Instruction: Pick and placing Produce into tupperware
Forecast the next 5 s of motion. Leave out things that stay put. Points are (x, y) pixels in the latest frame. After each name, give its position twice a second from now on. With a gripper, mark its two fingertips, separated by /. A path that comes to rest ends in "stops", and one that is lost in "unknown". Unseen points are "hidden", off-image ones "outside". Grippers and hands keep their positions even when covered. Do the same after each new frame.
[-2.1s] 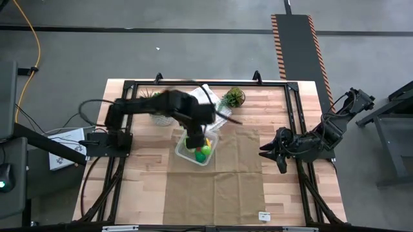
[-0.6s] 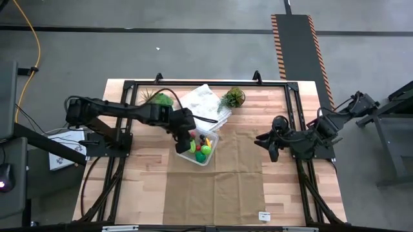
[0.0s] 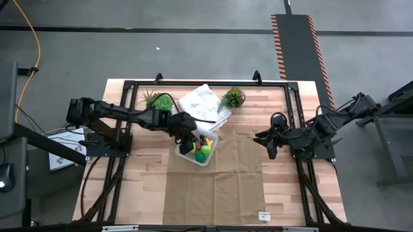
robot's left gripper: (195, 138)/(195, 141) (197, 139)/(198, 142) (198, 145)/(198, 148) (201, 139)/(201, 139) (183, 125)/(183, 125) (157, 112)/(157, 112) (161, 119)/(161, 119) (162, 121)/(162, 121) (169, 128)/(169, 128) stops
robot's right gripper: (253, 139)/(255, 136) (253, 139)/(255, 136) (254, 140)/(255, 136) (272, 124)/(271, 121) (280, 121)/(280, 121) (280, 111)/(280, 111) (282, 107)/(282, 107) (270, 124)/(270, 124) (266, 132)/(266, 132) stops

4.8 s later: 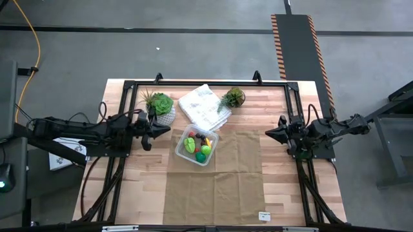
robot's left gripper: (170, 129)/(170, 129) (167, 131)/(167, 131) (165, 131)/(165, 131) (166, 133)/(166, 133) (167, 134)/(167, 134) (167, 134)/(167, 134) (166, 138)/(166, 138) (163, 136)/(163, 136) (163, 136)/(163, 136) (162, 138)/(162, 138) (162, 133)/(162, 133)
robot's right gripper: (265, 133)/(265, 133) (265, 133)/(265, 133) (265, 133)/(265, 133) (265, 133)/(265, 133) (266, 133)/(266, 133) (266, 135)/(266, 135) (264, 139)/(264, 139) (264, 139)/(264, 139) (262, 144)/(262, 144) (261, 149)/(261, 149) (259, 141)/(259, 141)

